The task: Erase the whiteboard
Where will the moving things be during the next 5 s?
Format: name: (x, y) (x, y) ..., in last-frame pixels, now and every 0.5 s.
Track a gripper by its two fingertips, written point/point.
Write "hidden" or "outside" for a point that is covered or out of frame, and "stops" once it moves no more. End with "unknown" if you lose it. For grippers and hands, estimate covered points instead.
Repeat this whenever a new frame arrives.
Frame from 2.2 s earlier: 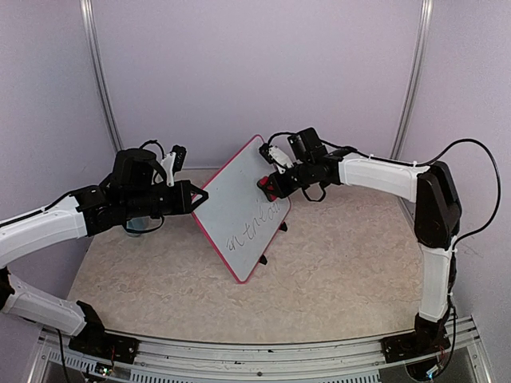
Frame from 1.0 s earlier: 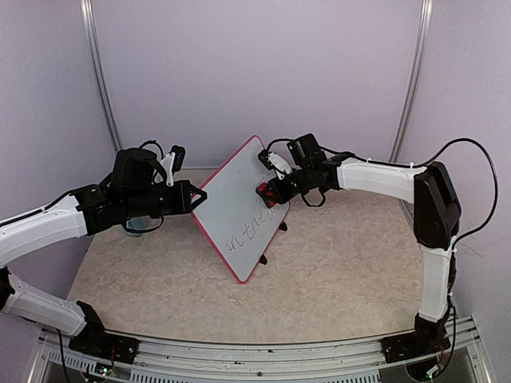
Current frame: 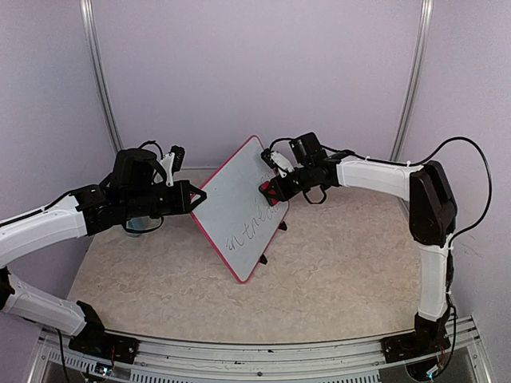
red and black eraser: (268, 194) (270, 195) (272, 197) (274, 198) (276, 200) (277, 200) (270, 175) (276, 194) (272, 181) (277, 190) (274, 180)
robot's right gripper: (265, 194)/(269, 192) (267, 194)/(271, 192) (264, 185)/(267, 183) (270, 196)/(273, 194) (265, 180)/(268, 179) (274, 201)/(278, 199) (266, 174)/(270, 173) (274, 199)/(277, 197) (268, 175)/(271, 173) (275, 195)/(278, 193) (272, 181)/(275, 180)

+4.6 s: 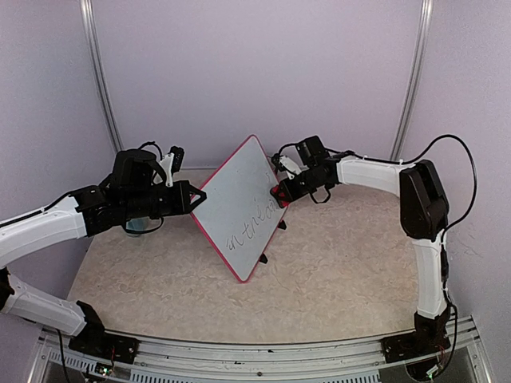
red and black eraser: (279, 196) (272, 173) (280, 191) (274, 176) (267, 180) (257, 187) (257, 179) (259, 172) (241, 181) (232, 182) (255, 184)
robot's right gripper: (276, 197)/(280, 195) (270, 174)/(273, 172) (276, 191)/(279, 190) (273, 181)/(276, 180) (263, 178)/(266, 177) (253, 188)/(256, 186) (255, 179)/(258, 178) (257, 173)/(261, 172) (234, 181)/(237, 179) (230, 181)/(233, 180) (257, 184)/(260, 183)

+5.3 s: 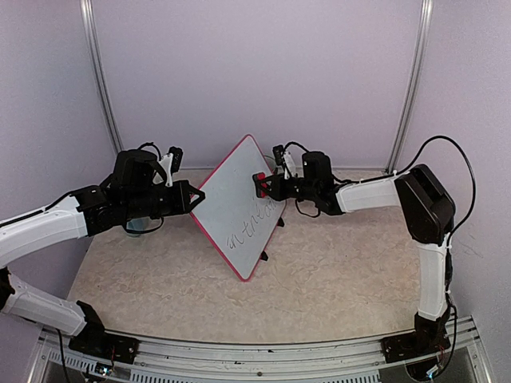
red and black eraser: (260, 185) (248, 191) (250, 197) (258, 205) (239, 218) (236, 242) (241, 256) (240, 253) (244, 254) (241, 247) (249, 252)
robot's right gripper: (257, 185)/(261, 184) (241, 191)/(244, 190) (251, 196)/(253, 195) (259, 201)/(262, 200) (227, 217)/(229, 214) (231, 246)/(234, 242) (242, 264)/(245, 259) (234, 247)/(236, 242) (244, 258)/(247, 253) (234, 241)/(237, 237) (239, 242)/(242, 238)

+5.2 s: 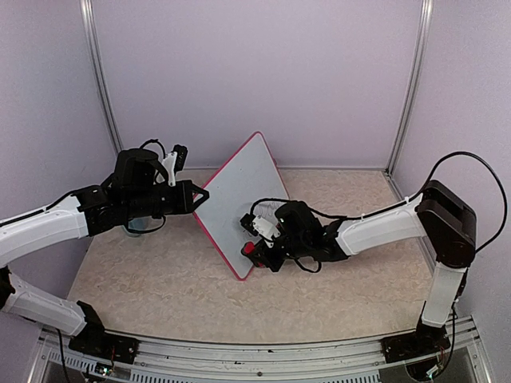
red and black eraser: (252, 255) (245, 239) (242, 232) (248, 240) (239, 218) (242, 231) (231, 230) (229, 235) (215, 223) (232, 242) (236, 210)
robot's right gripper: (249, 255)/(252, 252) (240, 237)/(243, 233) (243, 241)/(246, 237) (243, 237)/(246, 233) (238, 221)/(242, 218) (241, 235)/(244, 231) (225, 227)/(228, 222) (233, 241)/(236, 237) (209, 222)/(212, 217) (233, 249)/(236, 245) (233, 207)/(237, 203)

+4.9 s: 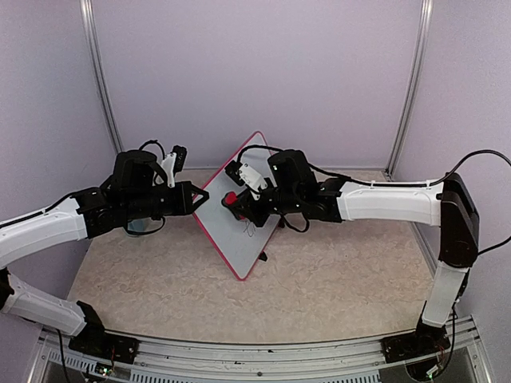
red and black eraser: (234, 206) (247, 231) (254, 244) (249, 230) (255, 238) (254, 232) (256, 235) (258, 236) (255, 225) (251, 214) (255, 222)
robot's right gripper: (232, 207)/(235, 203) (248, 242)/(251, 238) (251, 247)/(254, 243) (242, 224)/(245, 220) (257, 249)/(260, 245) (247, 225)/(250, 221) (257, 246)/(260, 242) (248, 223)/(251, 219) (256, 236)/(259, 232) (251, 222)/(255, 219) (255, 234)/(259, 230)

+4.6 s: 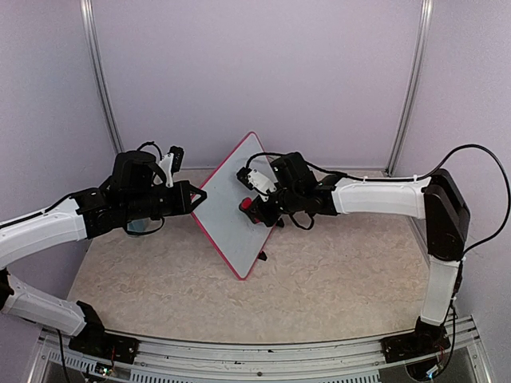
red and black eraser: (250, 211) (254, 221) (252, 218) (260, 242) (257, 235) (255, 234) (254, 228) (258, 225) (260, 222) (259, 219) (263, 228)
robot's right gripper: (247, 212)/(250, 209) (261, 246)/(264, 242) (248, 219)/(252, 216) (258, 245)/(261, 242) (251, 230)/(254, 227) (251, 236)/(254, 233) (252, 237)/(256, 233) (251, 221)/(254, 217) (263, 237)/(266, 233) (254, 216)/(257, 212) (262, 235)/(265, 232)

